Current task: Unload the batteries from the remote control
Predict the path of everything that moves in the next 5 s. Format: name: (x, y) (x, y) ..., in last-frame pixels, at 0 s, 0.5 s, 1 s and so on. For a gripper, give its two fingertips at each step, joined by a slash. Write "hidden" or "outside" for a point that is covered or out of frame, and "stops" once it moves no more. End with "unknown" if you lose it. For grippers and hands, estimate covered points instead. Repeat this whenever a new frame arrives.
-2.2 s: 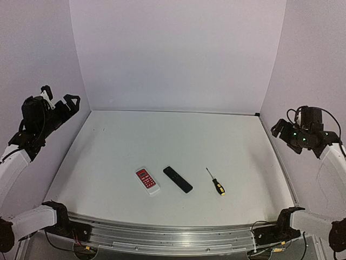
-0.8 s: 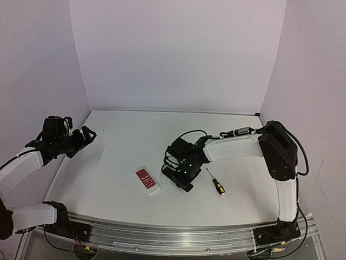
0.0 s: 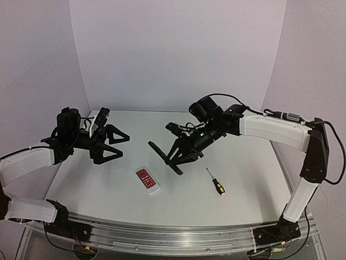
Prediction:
black remote control: (165, 158) (158, 157) (154, 152) (148, 152) (145, 150) (144, 148) (150, 135) (151, 131) (150, 136) stops
black battery cover: hidden hidden (168, 161) (163, 161) (160, 159) (160, 156) (165, 138) (167, 130) (166, 134) stops
robot's left gripper: (128, 137)/(121, 153) (149, 134)/(134, 153) (150, 141)/(137, 156) (146, 143)/(138, 152) (142, 142)/(136, 150) (139, 143)/(136, 146) (152, 122)/(153, 124) (147, 136)/(148, 136) (144, 137)/(145, 136) stops
robot's right gripper: (167, 163)/(171, 164) (162, 159)/(164, 164) (157, 153)/(159, 158) (151, 151)/(153, 157) (148, 151)/(151, 157) (146, 138)/(153, 152) (184, 115)/(193, 121) (186, 138)/(198, 140) (162, 138)/(174, 140) (159, 137)/(167, 139) (161, 138)/(165, 139)

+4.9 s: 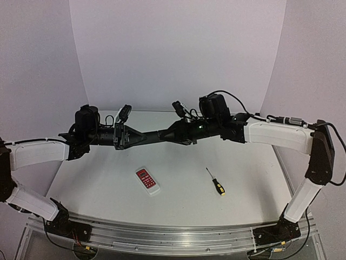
black remote control: (151, 138) (149, 140) (149, 142) (150, 144) (152, 151) (152, 153) (152, 153) (152, 152) (151, 153) (148, 156) (152, 159)
black battery cover: (167, 135) (165, 138) (165, 140) (166, 141) (167, 150) (167, 153) (167, 153) (167, 152) (166, 153) (172, 153) (181, 151)
robot's left gripper: (146, 138)/(146, 138) (144, 140)/(144, 139) (143, 143)/(143, 142) (144, 144)/(144, 143) (145, 151)/(145, 150) (145, 153)/(146, 151) (145, 153)/(145, 151) (145, 152)/(145, 151) (144, 153)/(144, 151) (145, 158)/(145, 157) (143, 161)/(144, 159)
robot's right gripper: (161, 138)/(165, 139) (160, 139)/(165, 140) (164, 140)/(170, 142) (164, 142)/(177, 144) (173, 148)/(183, 139) (170, 169)/(169, 145) (166, 167)/(164, 145) (165, 163)/(163, 146) (164, 159)/(163, 149) (167, 164)/(166, 155) (192, 153)/(195, 146)

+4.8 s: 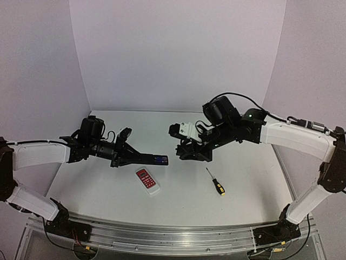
black remote control: (146, 159) (161, 159) (172, 168) (173, 172) stops
black battery cover: (181, 151) hidden hidden (244, 178) stops
black and yellow screwdriver: (216, 183) (216, 183) (216, 183) (216, 183) (216, 183) (216, 183) (216, 183) (211, 180) (193, 177) (191, 176) (189, 176)
small dark battery: (161, 161) (174, 163) (184, 174) (184, 178) stops
robot's left gripper: (141, 159)/(142, 157) (156, 157)/(157, 156) (171, 167)/(172, 166) (168, 170)/(173, 167) (156, 165)/(172, 162) (145, 142)/(162, 140) (135, 155)/(153, 151) (143, 153)/(157, 149) (168, 159)/(168, 157) (172, 162)/(171, 161) (172, 161)/(171, 160)
robot's right gripper: (181, 158)/(182, 149) (226, 157)/(233, 154) (242, 172)/(249, 172) (242, 174)/(249, 174) (237, 176)/(251, 177) (217, 176)/(234, 172) (211, 186)/(220, 183) (210, 182)/(211, 181) (194, 179)/(195, 179) (193, 180)/(193, 180) (190, 181)/(191, 182)

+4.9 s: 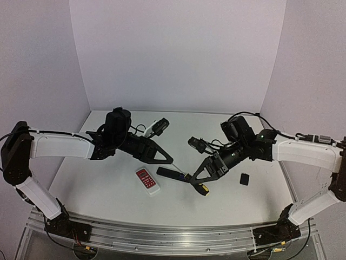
black and yellow screwdriver: (189, 178) (188, 173) (184, 162) (180, 148) (180, 147) (181, 146) (196, 159) (213, 172) stops
robot's left gripper: (172, 161)/(171, 160) (172, 159)/(172, 159) (162, 149)/(162, 149) (158, 141)/(158, 141) (158, 141)/(158, 140) (159, 139)/(159, 139) (150, 151)/(164, 144) (154, 161)/(171, 158) (156, 170)/(172, 168) stops
robot's right gripper: (191, 182)/(191, 182) (189, 180)/(191, 180) (197, 165)/(205, 169) (189, 150)/(191, 157) (184, 144)/(185, 150) (185, 144)/(185, 146) (202, 155)/(203, 157) (214, 174)/(216, 175) stops

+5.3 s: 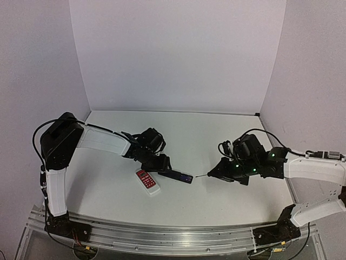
black and yellow screwdriver: (211, 174) (209, 173) (206, 171) (205, 173) (205, 173) (204, 173) stops
robot's left gripper: (159, 170)/(171, 171) (159, 173)/(171, 173) (159, 173)/(170, 174) (159, 173)/(170, 174) (159, 173)/(170, 174) (159, 174)/(170, 174) (159, 173)/(170, 174) (158, 173)/(169, 174) (158, 173)/(168, 174) (155, 172)/(165, 172) (153, 172)/(163, 172)
robot's right gripper: (211, 173)/(214, 174) (209, 172)/(212, 173) (206, 170)/(209, 171) (206, 172)/(208, 173) (205, 173)/(208, 173) (204, 172)/(207, 173) (203, 172)/(206, 172) (200, 171)/(203, 171) (203, 171)/(206, 173) (203, 172)/(205, 174) (201, 170)/(203, 172)

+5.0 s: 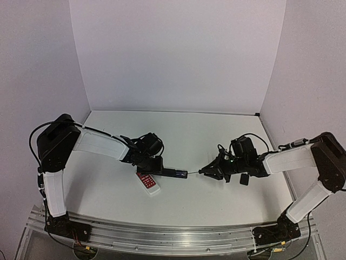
black and yellow screwdriver: (202, 171) (186, 154) (187, 154) (205, 167) (212, 171) (212, 171) (212, 171) (210, 170) (202, 166) (194, 163) (191, 163)
small dark battery: (181, 175) (171, 177) (163, 186) (163, 186) (163, 186) (163, 186) (163, 188) (164, 195) (168, 207) (171, 218) (171, 220)
white and red remote control: (148, 181) (148, 181) (148, 181) (148, 181) (145, 183) (142, 186) stops
robot's left gripper: (153, 172)/(163, 172) (153, 172)/(163, 172) (153, 172)/(163, 171) (154, 170)/(164, 170) (155, 175)/(169, 175) (157, 164)/(176, 165) (163, 171)/(178, 174) (167, 178)/(178, 180) (164, 173)/(174, 174) (168, 174)/(175, 176) (170, 175)/(175, 176)
robot's right gripper: (201, 170)/(203, 172) (189, 153)/(190, 155) (190, 153)/(191, 155) (210, 167)/(211, 168) (212, 174)/(214, 174) (214, 171)/(216, 171) (213, 170)/(215, 171) (210, 171)/(212, 172) (199, 163)/(201, 164) (193, 163)/(196, 164) (190, 163)/(193, 164)

